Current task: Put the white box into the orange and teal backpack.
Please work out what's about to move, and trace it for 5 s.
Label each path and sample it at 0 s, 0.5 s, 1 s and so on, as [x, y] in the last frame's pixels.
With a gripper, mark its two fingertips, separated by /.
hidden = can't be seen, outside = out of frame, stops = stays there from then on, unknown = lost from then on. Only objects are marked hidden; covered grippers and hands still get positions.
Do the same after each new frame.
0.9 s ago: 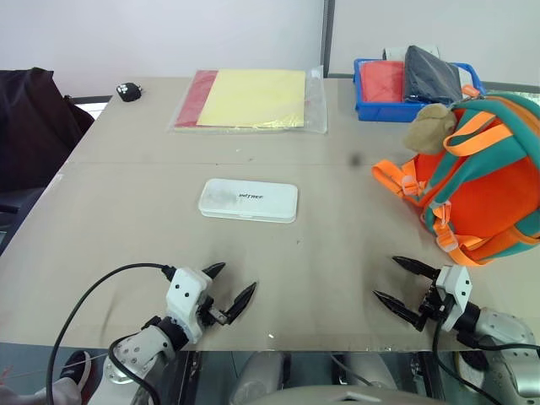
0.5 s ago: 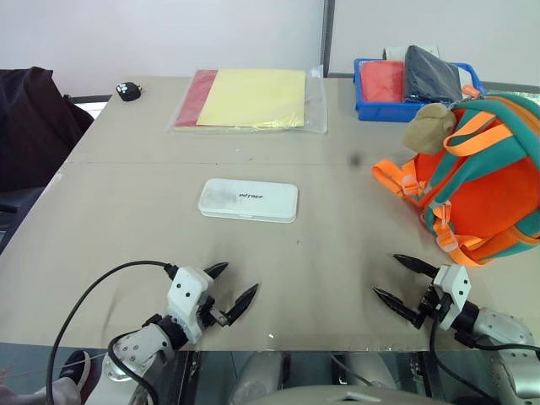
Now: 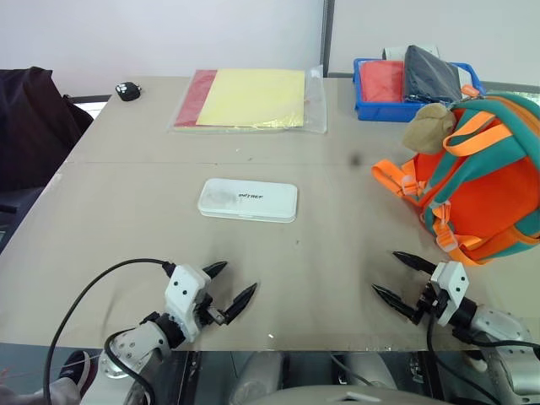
white box: [248, 200] [246, 199] [237, 200] [246, 199] [250, 198] [253, 198] [256, 199] [265, 165] [256, 156] [252, 154] [251, 152]
orange and teal backpack: [483, 177] [481, 176] [476, 170] [476, 169] [476, 170] [476, 170] [476, 170] [473, 168] [469, 159] [439, 155] [402, 153]
tan plush keychain: [429, 128] [427, 126] [419, 122] [420, 121] [420, 121] [420, 121] [420, 121] [417, 121] [414, 106] [378, 127] [334, 158]
left gripper: [228, 262]/[257, 283] [174, 221]/[176, 228] [195, 195]/[187, 206] [217, 194]/[207, 207] [229, 199]/[219, 213] [236, 204]/[226, 218] [244, 208]/[234, 224] [258, 183]/[251, 193] [253, 176]/[247, 184] [249, 177]/[243, 181] [246, 177]/[239, 178]
right gripper: [371, 284]/[392, 252] [342, 265]/[361, 234] [320, 224]/[326, 213] [302, 211]/[305, 207] [301, 211]/[304, 207] [307, 215]/[311, 210] [313, 219]/[317, 213] [407, 199]/[446, 193] [419, 141]/[440, 143] [404, 136]/[417, 138] [387, 147]/[397, 145]

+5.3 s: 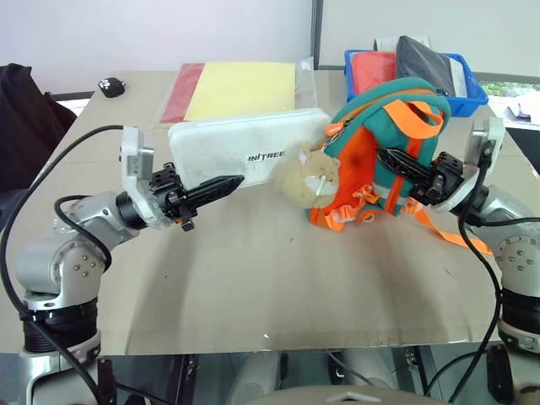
white box: [251, 150] [235, 143] [237, 149] [261, 154] hidden hidden hidden hidden hidden hidden hidden
orange and teal backpack: [380, 152] [375, 148] [371, 147] [372, 146] [371, 143] [370, 143] [370, 145] [369, 145] [367, 145] [358, 146] [354, 147]
tan plush keychain: [307, 177] [321, 177] [325, 173] [317, 172] [311, 167] [312, 167] [316, 170] [317, 171] [308, 167] [256, 169] [266, 209]
left gripper: [245, 177]/[237, 175] [232, 174]/[224, 173] [233, 179]/[226, 177] [256, 180]/[249, 172] [305, 158]/[297, 149] [303, 142]/[308, 145] [275, 142]/[298, 160] [301, 158]/[319, 176] [299, 163]/[310, 172] [246, 164]/[255, 170] [245, 208]/[258, 222]
right gripper: [376, 153]/[386, 149] [373, 148]/[382, 145] [369, 148]/[378, 145] [367, 147]/[375, 144] [361, 146]/[368, 143] [357, 149]/[364, 146] [356, 152]/[363, 150] [353, 152]/[359, 150] [349, 152]/[356, 149] [346, 152]/[353, 150] [344, 156]/[351, 154]

